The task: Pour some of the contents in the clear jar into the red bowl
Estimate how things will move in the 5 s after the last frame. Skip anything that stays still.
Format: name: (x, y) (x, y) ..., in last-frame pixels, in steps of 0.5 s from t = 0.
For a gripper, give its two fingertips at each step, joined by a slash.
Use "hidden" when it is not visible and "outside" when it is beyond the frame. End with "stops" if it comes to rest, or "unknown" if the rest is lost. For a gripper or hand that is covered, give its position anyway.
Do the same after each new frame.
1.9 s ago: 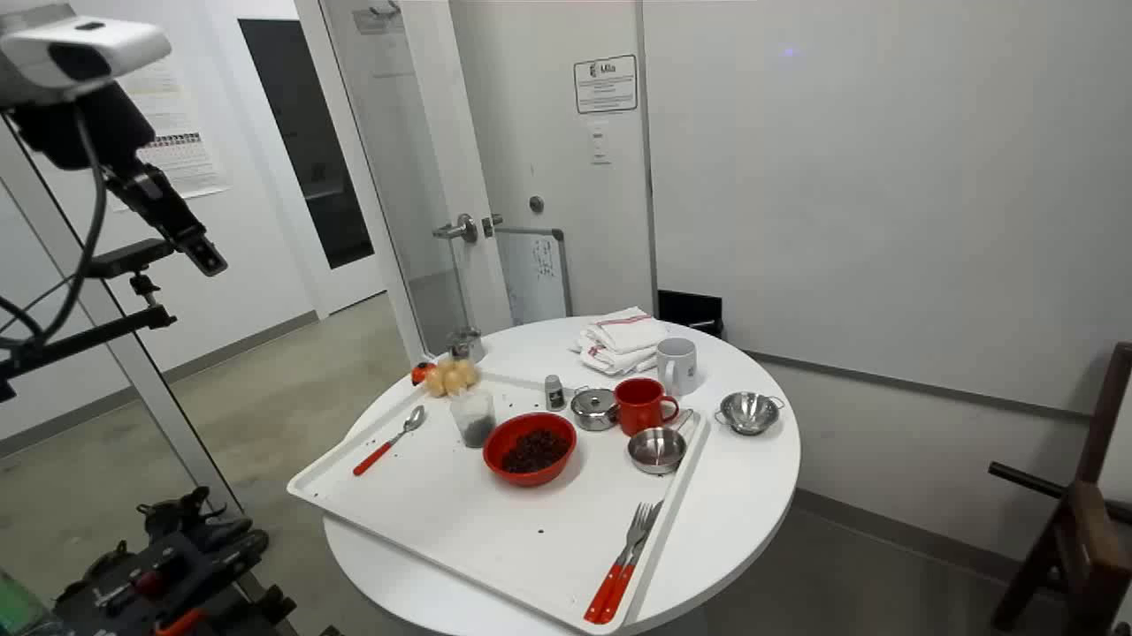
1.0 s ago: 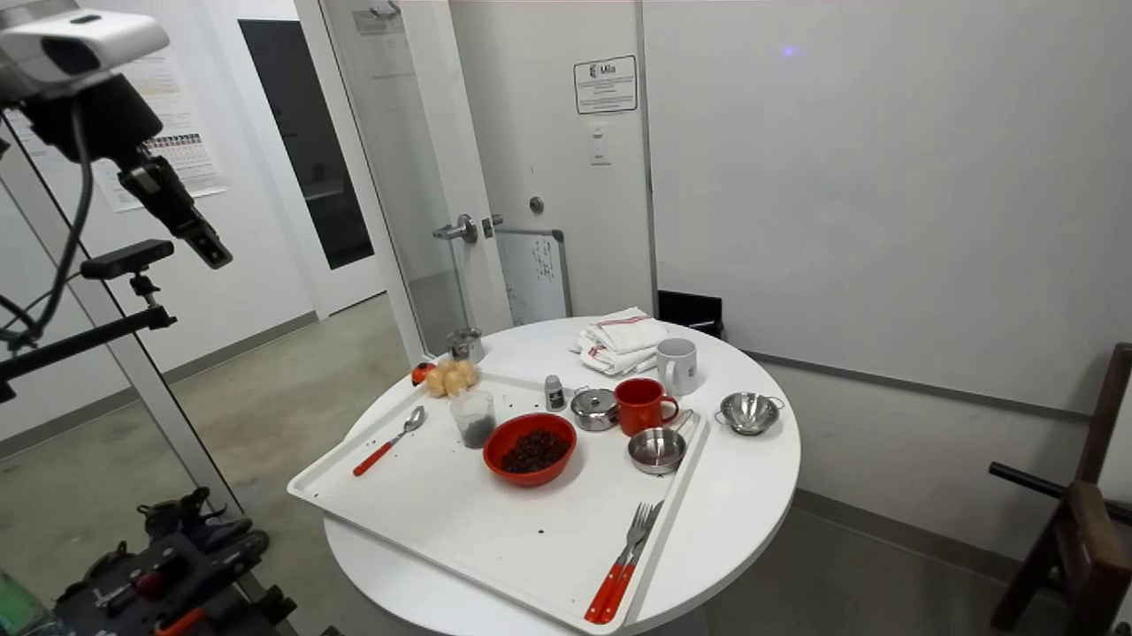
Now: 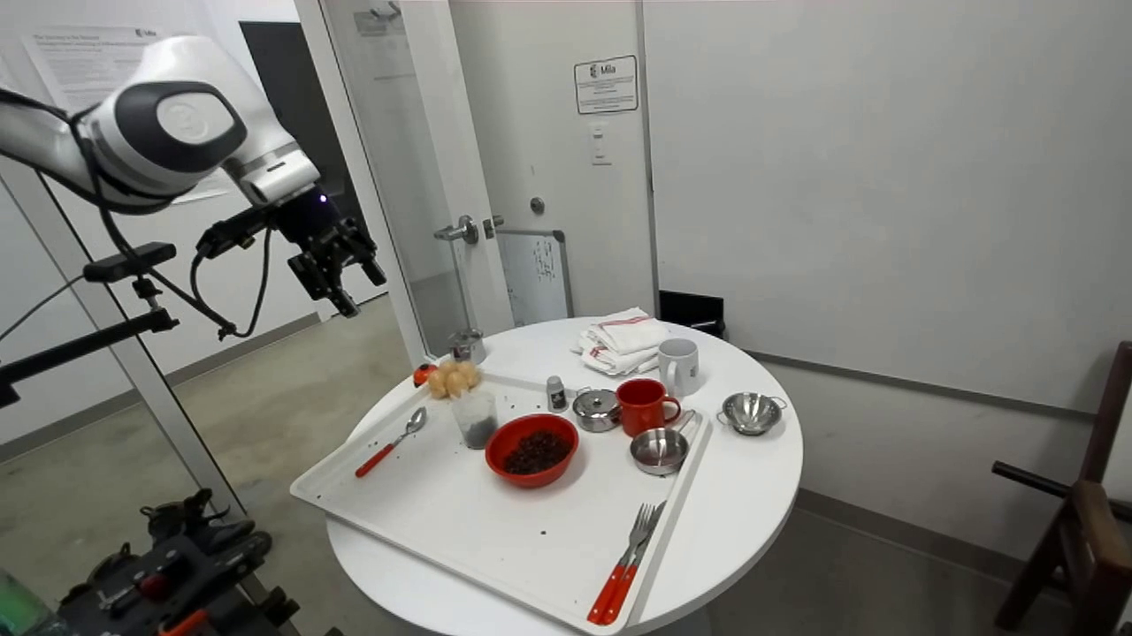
gripper: (358, 311)/(382, 281) (368, 315)/(398, 285) (354, 338)/(393, 304) (354, 345)/(393, 310) (357, 358)/(398, 328) (351, 361)/(396, 334) (360, 358)/(405, 339) (373, 366)/(415, 352) (402, 373)/(445, 354) (412, 378)/(455, 358) (424, 388)/(463, 369)

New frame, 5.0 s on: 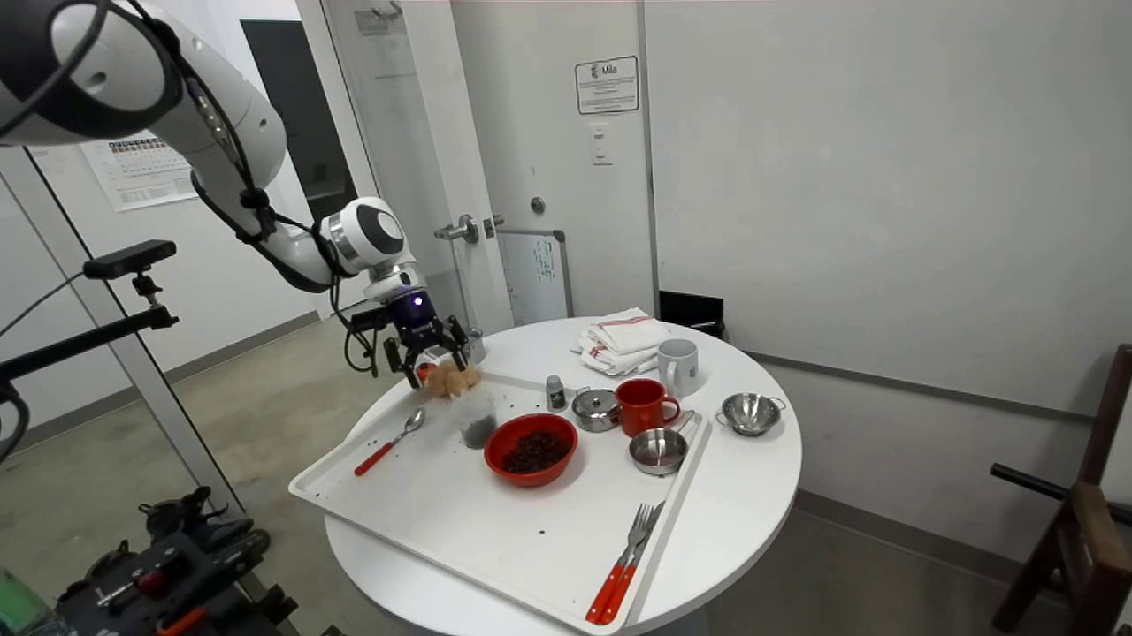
gripper: (424, 388)/(463, 369) (433, 395)/(470, 378) (436, 394)/(475, 376) (436, 394)/(473, 376) (429, 400)/(457, 381) (427, 396)/(459, 378) (430, 401)/(466, 385) (428, 412)/(466, 397) (436, 409)/(458, 400) (437, 410)/(448, 406) (424, 407)/(434, 402)

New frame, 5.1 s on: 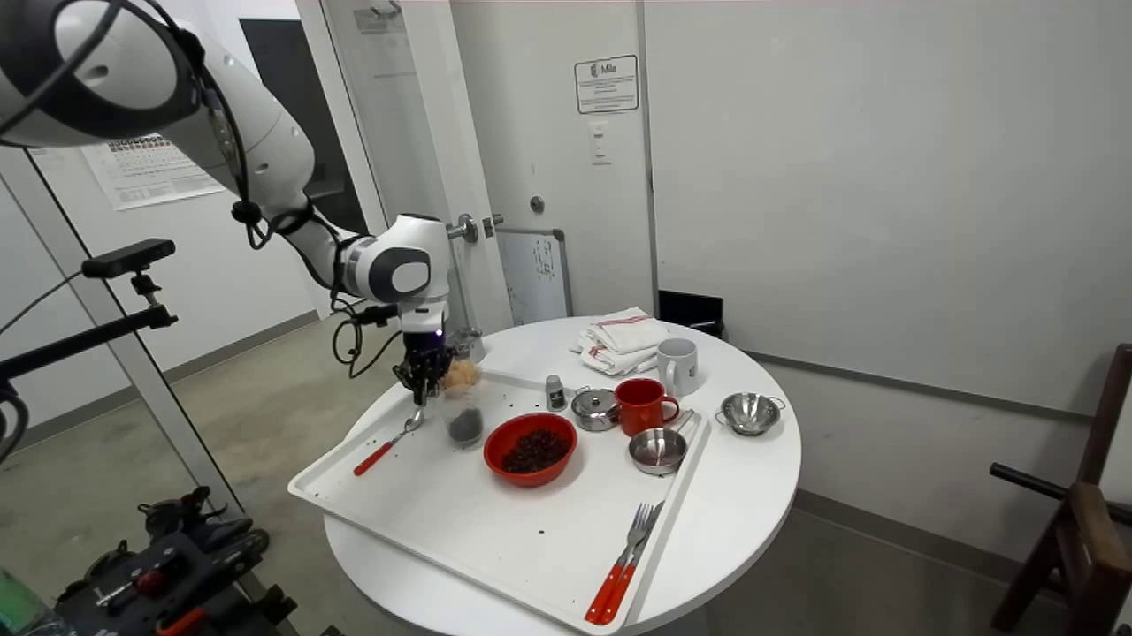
clear plastic jar with dark beans: (458, 417) (449, 398) (432, 382) (418, 385) (421, 388) (432, 382) (445, 375) (455, 369) (458, 368) (460, 364) (462, 355)
gripper: (423, 406)/(432, 400) (412, 394)/(421, 388) (391, 370)/(403, 364) (375, 372)/(387, 367) (377, 373)/(389, 368) (412, 356)/(425, 353) (425, 343)/(439, 343) (435, 334)/(448, 336) (439, 329)/(451, 330) (439, 332)/(450, 331) (437, 316)/(448, 315)

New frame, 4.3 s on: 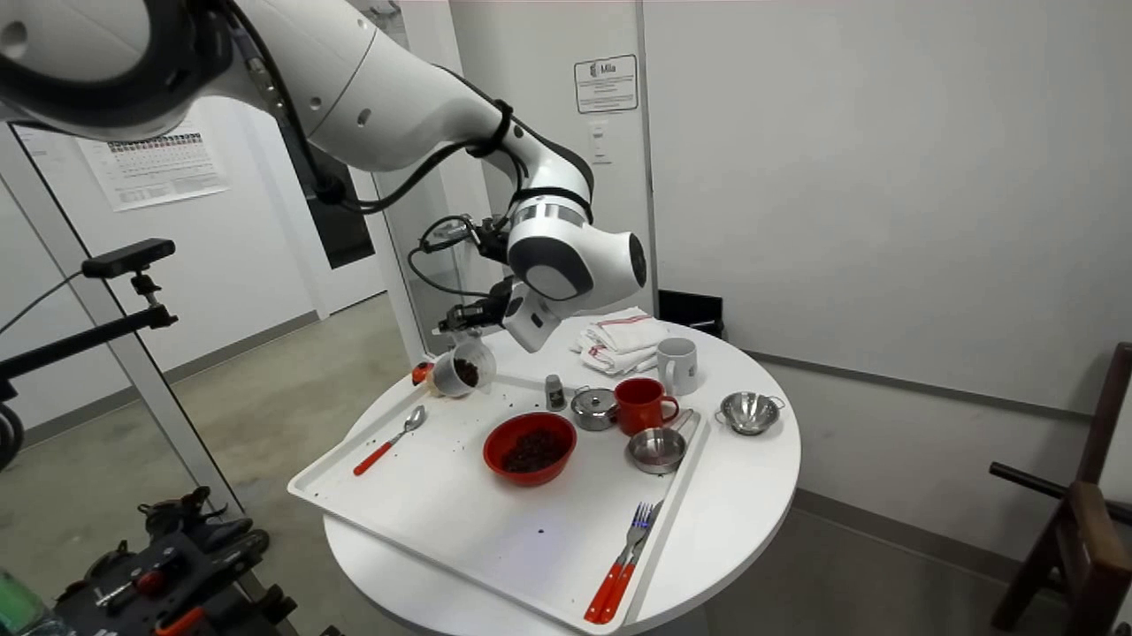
clear plastic jar with dark beans: (460, 367) (461, 358) (462, 349) (463, 340) (462, 333) (461, 326) (460, 323) (460, 321) (462, 322) (473, 339) (460, 339)
gripper: (440, 333)/(451, 333) (436, 321)/(446, 319) (444, 307)/(453, 305) (454, 303)/(463, 301) (454, 297)/(464, 295) (455, 290)/(465, 287) (455, 285)/(465, 283) (456, 280)/(466, 278) (458, 280)/(467, 278) (469, 302)/(478, 302) (447, 317)/(457, 318)

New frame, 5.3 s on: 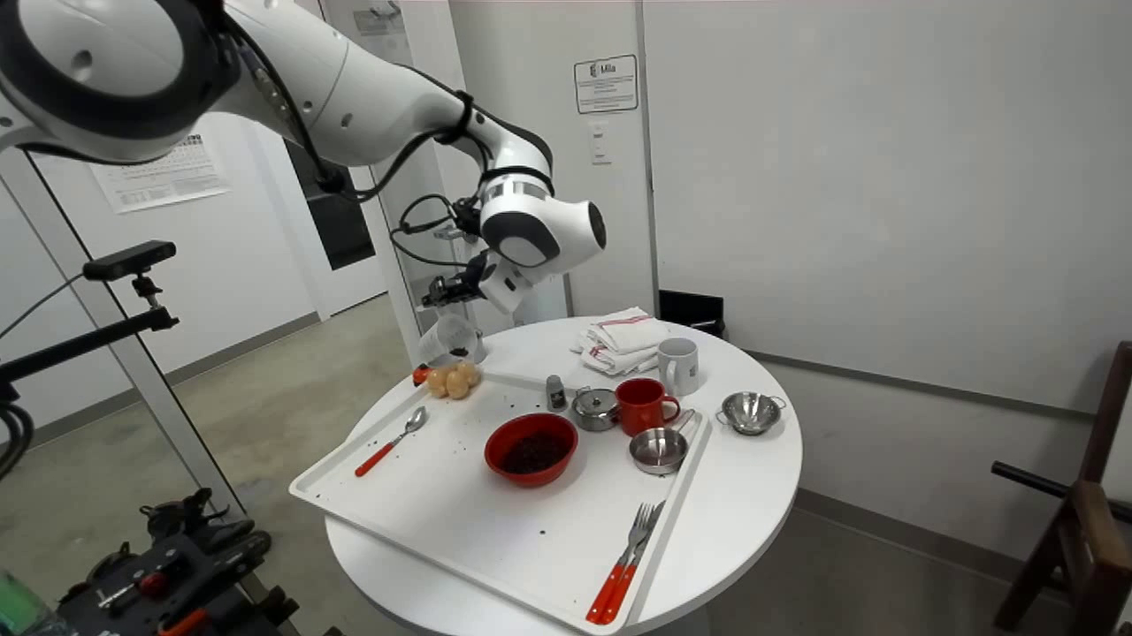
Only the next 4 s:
clear plastic jar with dark beans: (453, 339) (455, 355) (456, 371) (457, 387) (437, 414) (417, 441) (408, 462) stops
gripper: (422, 307)/(432, 307) (398, 299)/(410, 298) (410, 345)/(422, 341) (427, 377)/(439, 372) (411, 405)/(424, 400) (385, 425)/(399, 421) (380, 444)/(393, 440) (379, 445)/(405, 437) (377, 414)/(423, 402)

